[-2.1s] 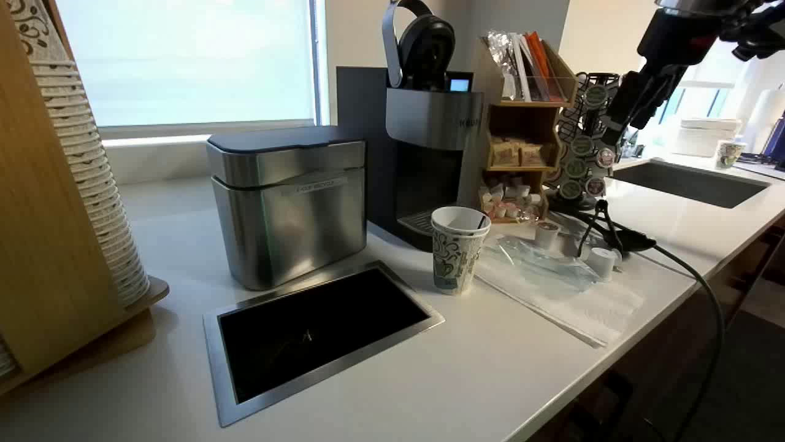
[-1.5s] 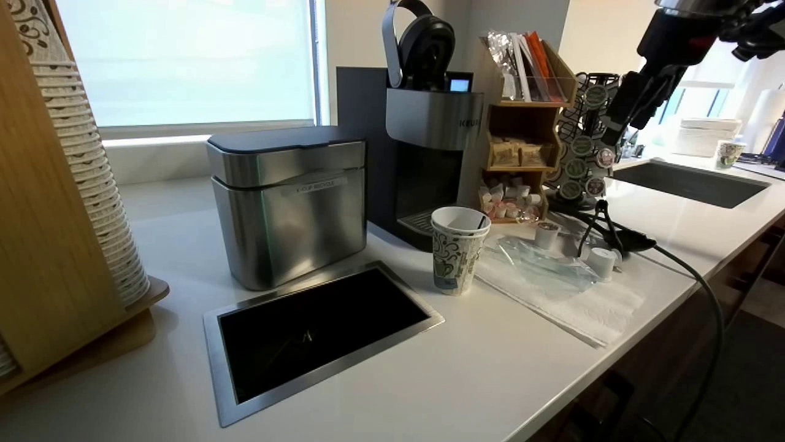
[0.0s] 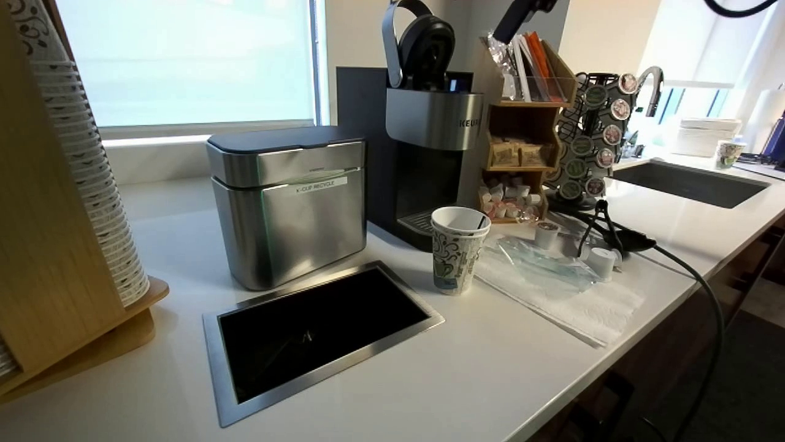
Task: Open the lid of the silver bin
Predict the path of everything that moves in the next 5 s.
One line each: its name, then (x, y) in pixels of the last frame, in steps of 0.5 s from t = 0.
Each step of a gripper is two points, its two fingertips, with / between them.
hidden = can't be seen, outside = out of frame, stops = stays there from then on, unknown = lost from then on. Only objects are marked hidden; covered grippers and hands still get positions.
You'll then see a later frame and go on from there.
black robot gripper: (442, 5)/(498, 42) (356, 94)/(431, 136) (327, 84)/(401, 139) (301, 67)/(372, 135) (305, 125)/(365, 187) (348, 130)/(403, 180) (364, 112)/(405, 160) (346, 94)/(380, 145) (312, 86)/(348, 143) (281, 87)/(316, 147) (273, 93)/(304, 152)

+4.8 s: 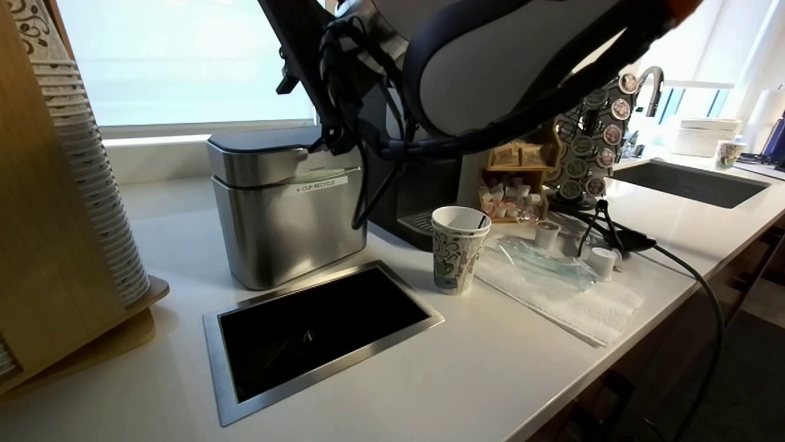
black robot gripper: (278, 92)/(309, 151) (265, 94)/(296, 154) (273, 79)/(304, 136) (307, 19)/(327, 73) (302, 1)/(321, 60) (273, 56)/(305, 121) (272, 74)/(306, 138) (281, 88)/(312, 148) (290, 97)/(318, 153) (289, 90)/(308, 143) (292, 73)/(310, 124)

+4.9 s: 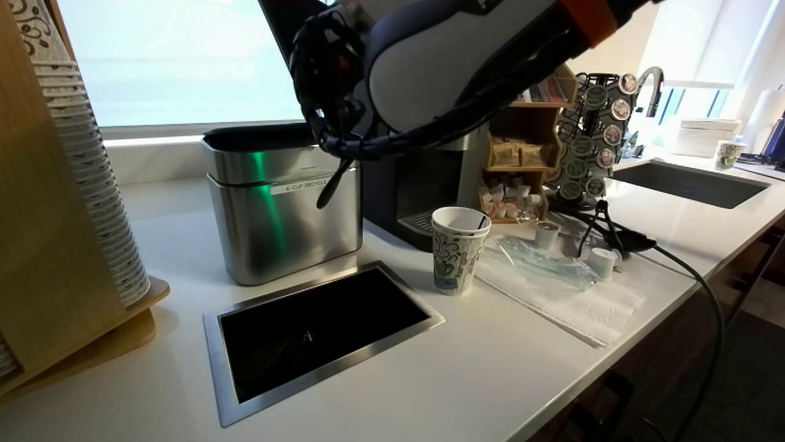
silver bin lid: (281, 128) (281, 130) (281, 133) (281, 135) (281, 135) (281, 135) (280, 131) (278, 124) (276, 116) (270, 105) (265, 95)
black robot gripper: (292, 76)/(310, 128) (294, 54)/(311, 102) (297, 31)/(312, 76) (295, 25)/(310, 69) (286, 53)/(302, 99) (277, 81)/(294, 130) (273, 87)/(291, 135) (274, 72)/(291, 120) (276, 57)/(292, 104) (271, 35)/(286, 82) (264, 17)/(278, 62)

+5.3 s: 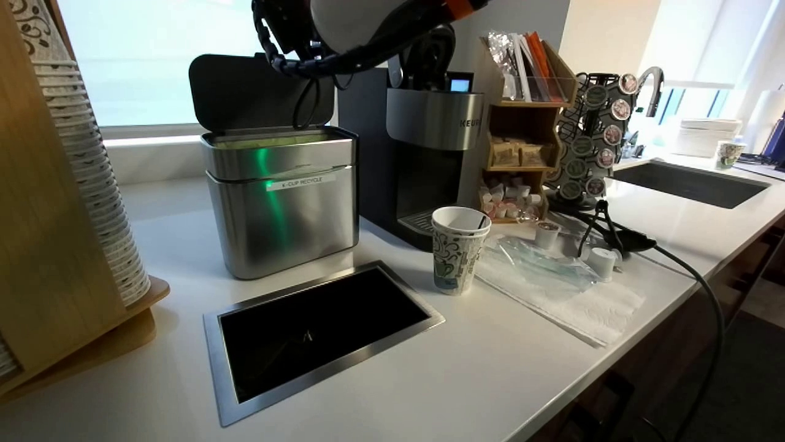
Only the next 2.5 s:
black robot gripper: (261, 15)/(275, 59) (259, 15)/(272, 58) (249, 5)/(264, 52) (265, 14)/(286, 65) (314, 8)/(337, 60) (365, 1)/(392, 54)

